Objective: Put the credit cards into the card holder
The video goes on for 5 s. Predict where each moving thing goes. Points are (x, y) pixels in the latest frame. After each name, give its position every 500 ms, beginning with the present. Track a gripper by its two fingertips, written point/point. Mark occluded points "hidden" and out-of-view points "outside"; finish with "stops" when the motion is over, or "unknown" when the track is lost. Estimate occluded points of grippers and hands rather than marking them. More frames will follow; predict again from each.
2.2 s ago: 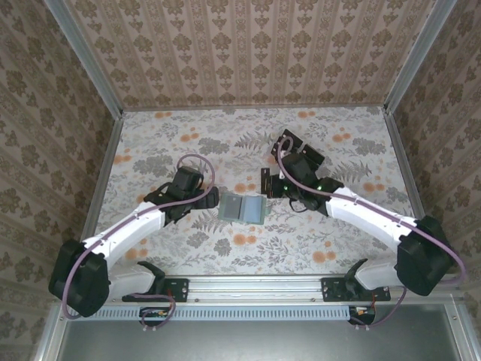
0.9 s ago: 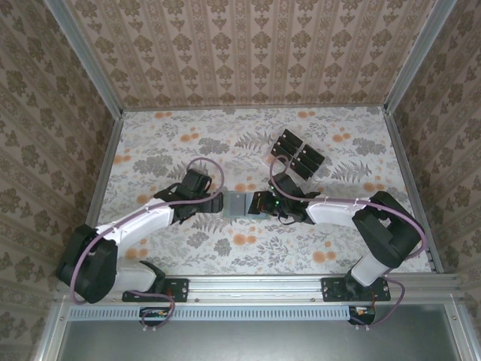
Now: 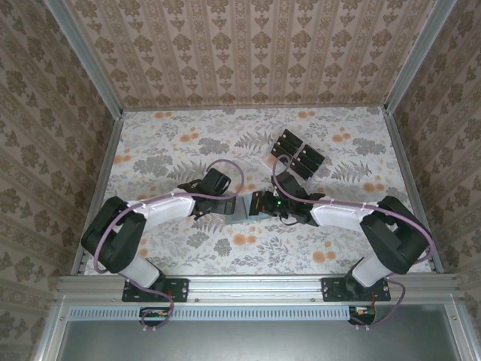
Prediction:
light blue-green card holder: (247, 208) (247, 208) (244, 207) (240, 206) stops
black credit card: (256, 203) (255, 199) (253, 200) (251, 200) (247, 198) stops
robot's left gripper: (203, 199)/(228, 203) (205, 200)/(230, 205) (206, 207)/(231, 212) (198, 205)/(224, 207) (195, 207)/(221, 209) (195, 207)/(221, 210) (195, 207)/(221, 210) (195, 207)/(220, 209) (196, 210)/(222, 213) (195, 216)/(220, 218) (195, 215)/(220, 218)
robot's right gripper: (259, 205)/(259, 205) (257, 201)/(258, 201) (257, 201)/(258, 201) (255, 203)/(256, 203) (250, 200)/(251, 200) stops

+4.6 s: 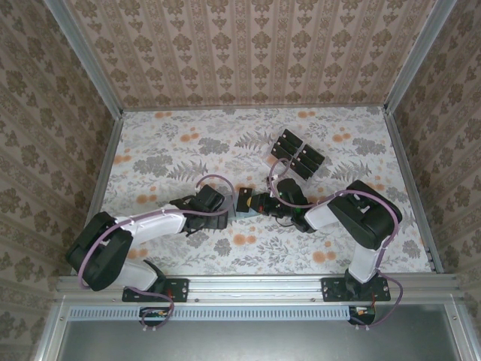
black credit card: (244, 200) (243, 199) (243, 200) (241, 203) (239, 204) (237, 205) (236, 206) stops
robot's left gripper: (195, 215)/(220, 218) (195, 216)/(220, 218) (195, 215)/(221, 218) (195, 215)/(221, 218) (195, 215)/(221, 218) (195, 215)/(221, 218) (195, 215)/(221, 218) (195, 215)/(221, 218) (189, 210)/(215, 211) (183, 208)/(209, 207) (180, 213)/(206, 212)
robot's right gripper: (248, 202)/(249, 202) (247, 200)/(247, 200) (247, 202)/(247, 202) (246, 205)/(246, 205) (245, 207)/(245, 207) (242, 207)/(242, 207) (241, 207)/(241, 207) (238, 207)/(238, 207) (234, 204)/(241, 207) (239, 202)/(246, 203) (243, 206)/(244, 206)

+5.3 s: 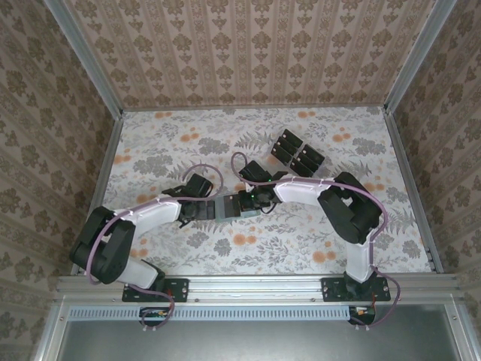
black credit card: (232, 206) (231, 206) (230, 206) (228, 206) (227, 206) (225, 205) stops
robot's left gripper: (181, 212)/(207, 211) (182, 210)/(208, 210) (183, 209)/(209, 209) (182, 207)/(207, 206) (181, 207)/(206, 206) (182, 207)/(208, 206) (183, 207)/(208, 206) (183, 206)/(209, 206) (178, 196)/(204, 195) (181, 196)/(207, 196) (189, 202)/(215, 202)
robot's right gripper: (243, 206)/(244, 206) (239, 204)/(239, 204) (231, 205)/(231, 205) (238, 199)/(239, 199) (239, 203)/(239, 203) (234, 203)/(234, 203) (230, 204)/(230, 204) (238, 205)/(246, 205) (237, 209)/(244, 209) (239, 203)/(251, 203) (235, 199)/(247, 198)

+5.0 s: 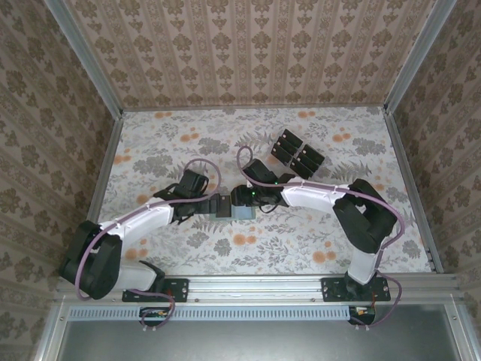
robot's left gripper: (189, 202)/(215, 202) (192, 204)/(217, 204) (197, 207)/(222, 209) (202, 204)/(228, 207) (202, 206)/(228, 210) (205, 209)/(230, 214) (209, 206)/(233, 211) (204, 208)/(229, 213) (203, 209)/(228, 214) (203, 209)/(228, 214) (200, 206)/(226, 210)
robot's right gripper: (235, 199)/(247, 198) (238, 201)/(250, 201) (233, 202)/(244, 203) (231, 201)/(242, 202) (231, 200)/(242, 201) (229, 200)/(240, 202) (229, 200)/(240, 202) (229, 200)/(240, 202) (234, 195)/(245, 198) (233, 200)/(244, 203) (222, 196)/(232, 198)

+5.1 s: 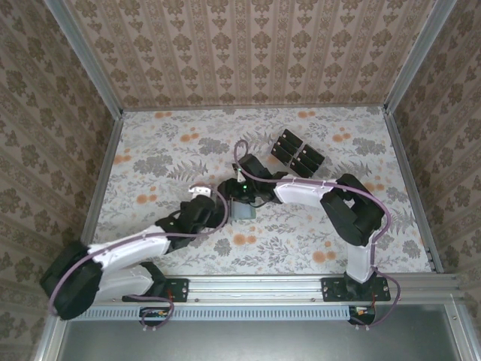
black credit card: (301, 170) (301, 170) hidden (301, 170) (301, 170) (301, 170) (296, 169) (290, 164) (276, 170) (243, 193) (236, 200)
robot's left gripper: (196, 204)/(222, 207) (173, 206)/(199, 203) (175, 209)/(201, 206) (182, 200)/(208, 197) (183, 200)/(209, 197) (183, 200)/(209, 197) (184, 200)/(209, 197) (184, 200)/(210, 197) (184, 200)/(210, 198) (183, 203)/(209, 201) (183, 204)/(209, 203)
robot's right gripper: (219, 195)/(230, 197) (205, 200)/(216, 201) (220, 165)/(231, 166) (286, 163)/(298, 161) (298, 170)/(308, 166) (296, 171)/(303, 168) (298, 169)/(300, 169) (299, 166)/(299, 165) (291, 156)/(291, 155) (240, 195)/(241, 195) (238, 200)/(238, 200)

